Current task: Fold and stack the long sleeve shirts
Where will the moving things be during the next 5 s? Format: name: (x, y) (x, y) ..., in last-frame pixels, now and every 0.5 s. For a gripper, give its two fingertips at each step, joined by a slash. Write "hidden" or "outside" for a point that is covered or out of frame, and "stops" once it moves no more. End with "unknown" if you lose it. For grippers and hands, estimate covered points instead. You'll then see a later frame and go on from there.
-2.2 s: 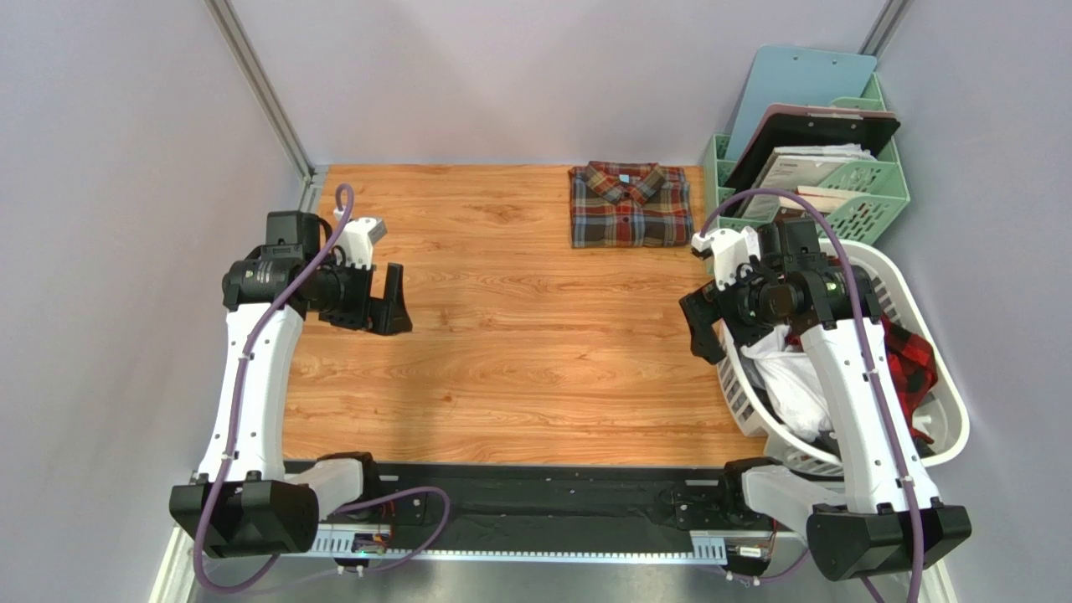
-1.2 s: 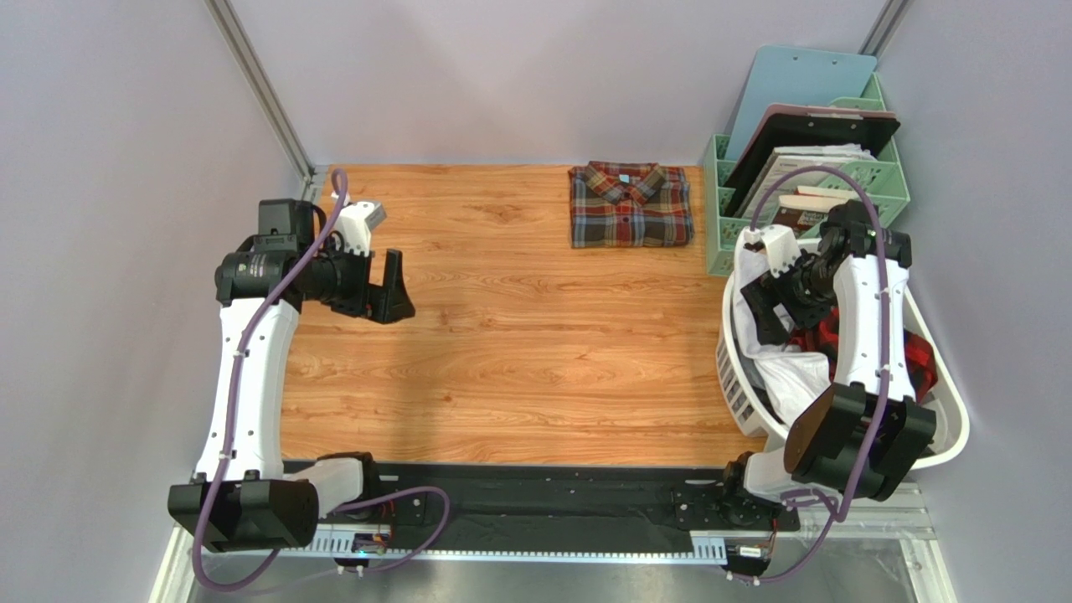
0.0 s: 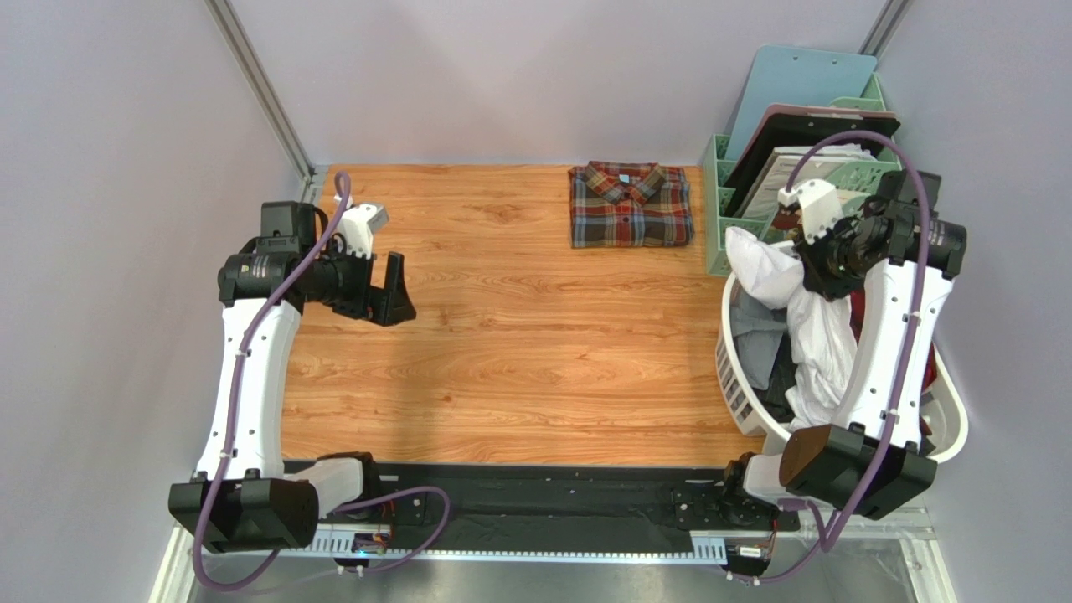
white long sleeve shirt: (811, 328) (820, 307) (815, 265) (719, 203) (573, 163) (511, 189) (510, 250) (511, 280) (563, 260) (595, 260) (612, 214)
robot's left gripper: (374, 301)/(414, 312) (370, 263)/(410, 274) (366, 243)/(408, 253) (369, 241)/(411, 252) (368, 244)/(409, 249) (346, 226)/(381, 217) (362, 240)/(385, 233) (483, 272)/(498, 284) (614, 241)/(610, 277) (653, 286)/(636, 332) (712, 235)/(719, 271)
robot's right gripper: (809, 285)/(809, 285) (831, 247)/(831, 247) (868, 127)/(868, 127) (701, 32)/(701, 32) outside outside (348, 46)/(348, 46) (306, 96)/(306, 96) (401, 3)/(401, 3) outside (451, 15)/(451, 15)

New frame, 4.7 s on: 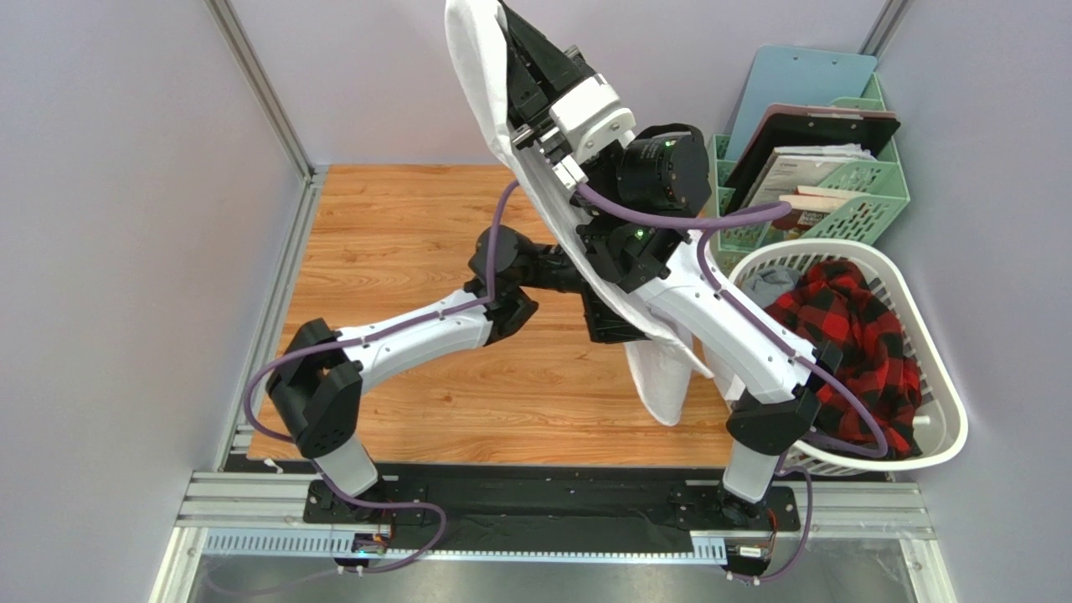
white long sleeve shirt: (603, 255) (617, 193) (549, 166) (525, 185) (527, 252) (514, 320) (507, 363) (501, 363) (498, 361) (489, 355) (486, 355)
robot's left gripper: (687, 284)/(669, 331) (716, 224)/(730, 252) (633, 143)/(633, 143) (543, 188)/(543, 188) (509, 248)/(509, 248) (400, 308)/(412, 344) (413, 366)/(419, 403) (409, 294)/(418, 322) (401, 300)/(406, 325) (385, 306)/(385, 306) (377, 314)/(377, 314)
robot's right gripper: outside (456, 14)/(456, 14) (493, 72)/(493, 72) outside (564, 142)/(564, 142) (607, 322)/(634, 283) (603, 379)/(620, 353) (611, 365)/(611, 365) (609, 334)/(609, 334) (601, 291)/(621, 277) (618, 372)/(637, 362)

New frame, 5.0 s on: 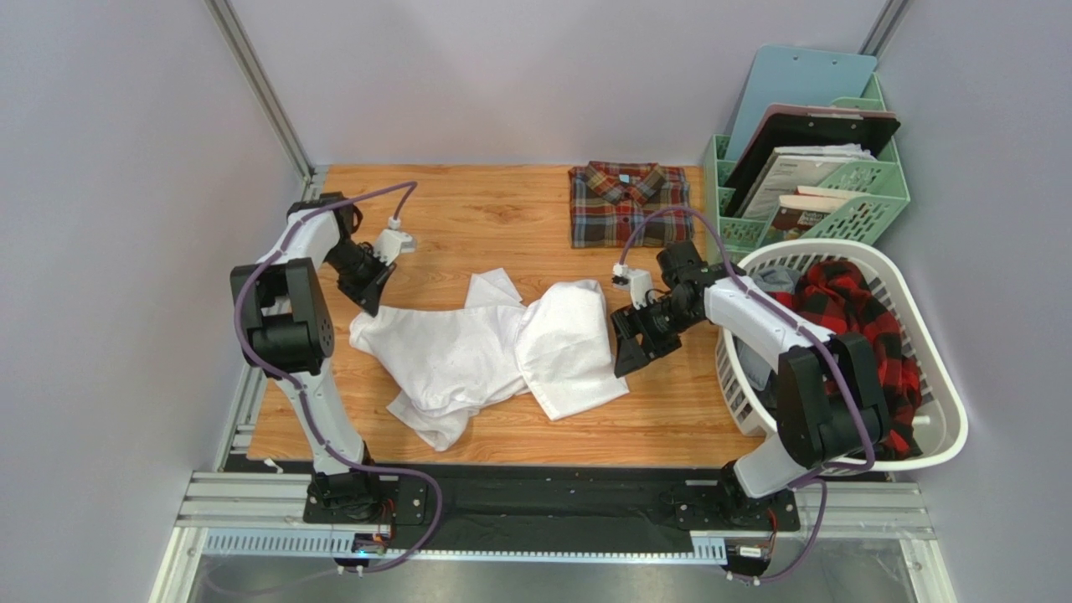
white long sleeve shirt: (486, 355) (486, 356) (501, 348) (522, 229) (566, 208) (551, 312) (546, 312) (546, 312) (545, 312) (539, 322) (535, 345)
robot's left gripper: (377, 315)/(377, 315) (376, 316)/(376, 316) (380, 299)/(380, 299) (349, 91)/(349, 91) (334, 159)/(334, 159) (378, 363)/(386, 382) (391, 322)/(398, 333) (378, 357)/(378, 357) (376, 344)/(378, 347) (385, 334)/(385, 334) (368, 376)/(368, 377)
robot's right gripper: (615, 375)/(636, 364) (600, 385)/(615, 376) (624, 318)/(624, 318) (668, 92)/(668, 92) (775, 137)/(775, 137) (684, 349)/(718, 314) (634, 340)/(647, 326) (640, 387)/(648, 379) (640, 372)/(647, 361) (631, 356)/(638, 347) (645, 412)/(649, 399)

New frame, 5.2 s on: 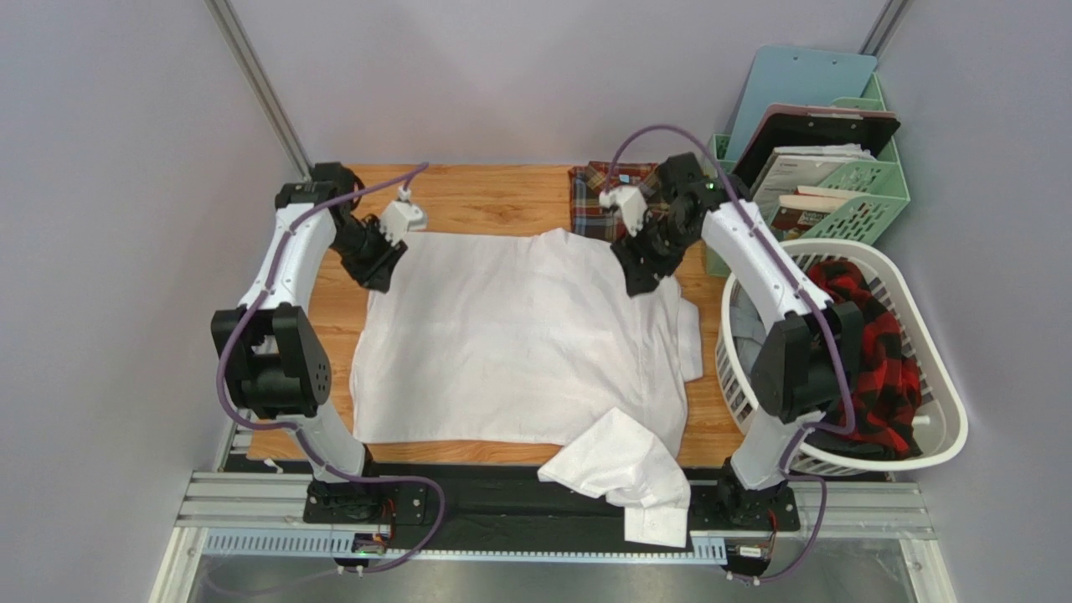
white long sleeve shirt: (534, 355) (534, 355) (532, 362) (523, 382) stops
robot's left gripper: (382, 285)/(388, 293) (403, 247)/(412, 254) (393, 258)/(401, 265) (388, 278)/(398, 285) (394, 258)/(404, 263) (394, 257)/(405, 263) (395, 255)/(404, 260) (395, 257)/(404, 262) (395, 265)/(405, 270) stops
robot's right gripper: (629, 296)/(643, 279) (621, 261)/(638, 249) (607, 283)/(607, 283) (587, 377)/(593, 360) (589, 309)/(612, 311) (584, 319)/(595, 324) (593, 265)/(593, 265) (594, 317)/(610, 325) (580, 294)/(593, 304) (572, 306)/(581, 319) (569, 277)/(573, 285)

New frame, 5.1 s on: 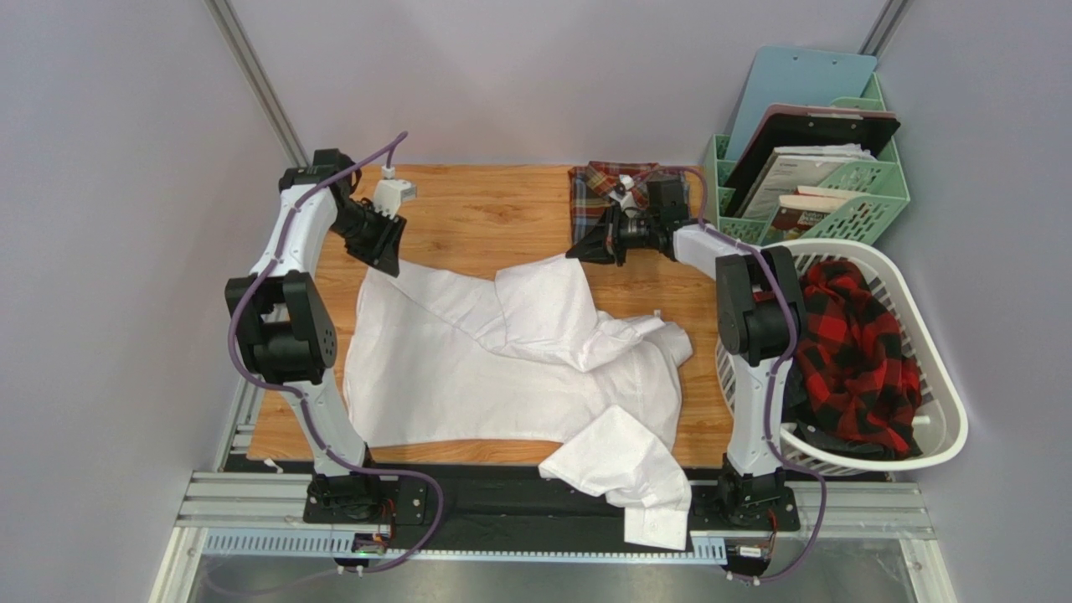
white long sleeve shirt: (519, 377) (533, 358) (537, 343) (538, 340) (539, 340) (539, 340) (537, 340) (535, 351) (533, 365) stops
robot's left gripper: (388, 269)/(398, 274) (382, 248)/(392, 254) (386, 230)/(396, 237) (397, 215)/(404, 224) (412, 223)/(415, 228) (412, 229)/(412, 229) (407, 218)/(407, 218) (384, 248)/(384, 248) (385, 294)/(384, 298) (381, 239)/(391, 265) (384, 220)/(403, 245)
robot's right gripper: (568, 256)/(568, 256) (600, 203)/(600, 203) (635, 134)/(635, 134) (636, 174)/(636, 174) (628, 184)/(628, 184) (631, 177)/(631, 177) (637, 183)/(637, 183) (645, 236)/(645, 236) (632, 322)/(642, 314) (633, 258)/(661, 247) (629, 245)/(657, 233)

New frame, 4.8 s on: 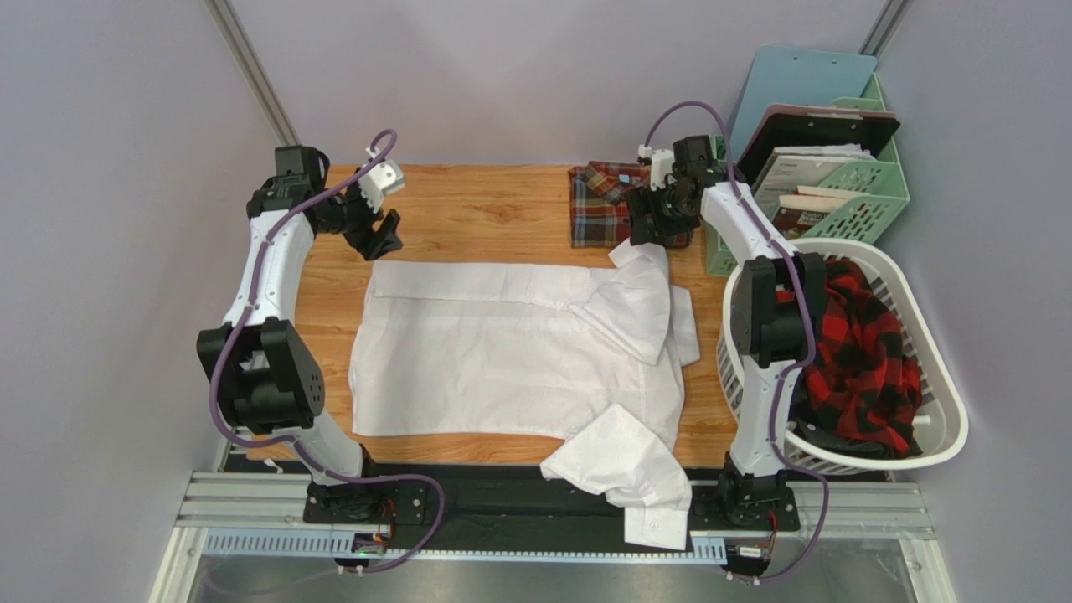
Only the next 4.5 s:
robot's left gripper: (384, 219)/(402, 245) (367, 205)/(399, 235) (416, 213)/(443, 249) (536, 284)/(557, 332) (550, 260)/(582, 301) (559, 260)/(575, 279) (548, 309)/(548, 309) (519, 397)/(519, 397) (521, 421)/(521, 421) (516, 416)/(516, 416)
robot's right gripper: (632, 244)/(664, 234) (638, 248)/(638, 248) (597, 215)/(597, 215) (582, 248)/(582, 248) (584, 260)/(584, 260) (583, 261)/(583, 261) (587, 287)/(594, 280) (601, 303)/(611, 297) (610, 306)/(616, 304) (631, 287)/(639, 285)

